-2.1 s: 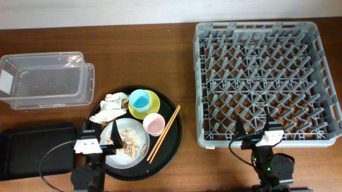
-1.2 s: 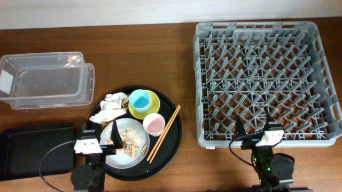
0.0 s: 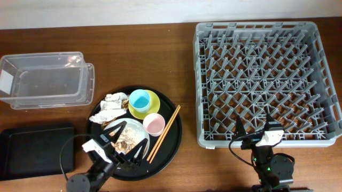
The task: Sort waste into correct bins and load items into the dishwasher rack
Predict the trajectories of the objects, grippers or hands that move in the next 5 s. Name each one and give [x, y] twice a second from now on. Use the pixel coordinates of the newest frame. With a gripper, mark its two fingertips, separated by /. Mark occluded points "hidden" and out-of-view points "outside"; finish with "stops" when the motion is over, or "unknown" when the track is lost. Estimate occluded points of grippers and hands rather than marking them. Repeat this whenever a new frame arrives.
large crumpled white napkin: [107, 115] hidden [107, 115] [107, 115] [108, 114] hidden hidden [76, 78] hidden hidden [65, 87]
robot's left gripper: [125, 122]/[145, 138] [100, 120]/[126, 116] [95, 118]/[120, 108] [106, 113]/[118, 105] [114, 111]/[114, 111] [98, 97]/[98, 97] [49, 63]/[49, 63] [40, 75]/[59, 54] [80, 85]/[100, 71] [111, 111]/[122, 101] [108, 102]/[114, 89]

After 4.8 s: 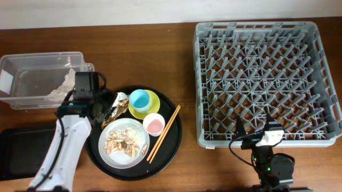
small crumpled white napkin: [114, 101] [114, 101] [116, 100] [111, 83] hidden hidden [52, 92] stops
gold-brown wrapper: [115, 113] [115, 113] [115, 113] [115, 110] [115, 110] [115, 110] [115, 110] [115, 110] [114, 109] [111, 104] [100, 86]
robot's left gripper: [105, 108]/[112, 94] [112, 103]/[116, 90] [109, 102]/[111, 95] [96, 80]/[96, 80] [49, 58]/[50, 58] [47, 83]/[68, 63] [98, 107]/[117, 100] [105, 109]/[118, 105] [107, 110]/[120, 106] [114, 109]/[114, 109] [102, 81]/[102, 81]

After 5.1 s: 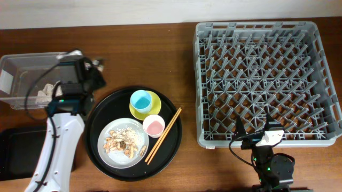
gold-brown wrapper: [94, 77] [49, 74] [47, 88] hidden [47, 88] hidden hidden [42, 90] stops
robot's left gripper: [89, 72]/[89, 72] [35, 79]/[44, 64] [53, 74]/[66, 57] [58, 86]/[60, 83] [29, 93]/[30, 90] [58, 96]/[69, 82] [120, 125]/[136, 120] [140, 140]/[159, 142] [141, 123]/[150, 121] [81, 129]/[94, 117] [67, 140]/[87, 116]

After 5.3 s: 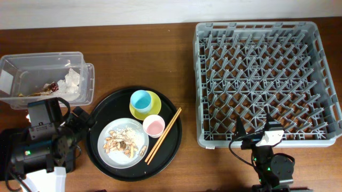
pink cup: [154, 126] [154, 126] [154, 126] hidden [154, 126] hidden hidden hidden [227, 52] [233, 66] [238, 75]
robot's right gripper: [239, 116]/[267, 115] [222, 137]/[227, 121] [194, 110]/[222, 100] [128, 138]/[146, 124] [138, 132]/[150, 124] [142, 132]/[147, 129] [144, 131]/[144, 131] [210, 58]/[210, 58] [238, 52]/[238, 53] [264, 60]/[265, 62] [172, 67]/[189, 64]

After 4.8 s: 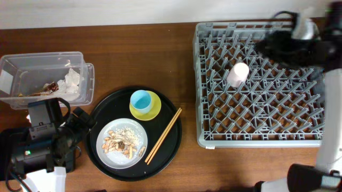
blue cup: [141, 101] hidden hidden hidden [227, 67] [231, 87] [234, 93] [232, 93] [235, 94] [244, 97] [244, 97]
robot's right gripper: [251, 47]/[262, 53] [123, 106]/[140, 95] [131, 109]/[136, 105] [147, 83]/[147, 83] [228, 48]/[228, 48] [239, 84]/[239, 85] [245, 85]/[245, 85] [240, 86]/[240, 86] [250, 88]/[250, 88] [269, 80]/[276, 86] [187, 103]/[206, 106]

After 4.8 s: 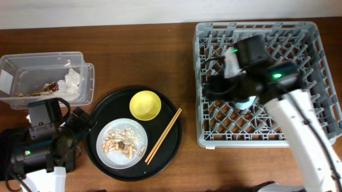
wooden chopstick: [164, 137] [165, 137] [166, 138] [167, 139] [186, 119] [205, 99] [220, 83] [220, 83] [220, 83] [219, 83] [216, 85]
robot's right gripper: [202, 93]/[221, 95] [177, 112]/[202, 116] [172, 132]/[180, 135] [168, 132]/[176, 135] [173, 135]/[174, 135] [216, 63]/[218, 63] [213, 68]/[231, 67] [210, 53]/[225, 53] [216, 52]/[224, 52] [223, 49]/[223, 49] [221, 36]/[226, 35]

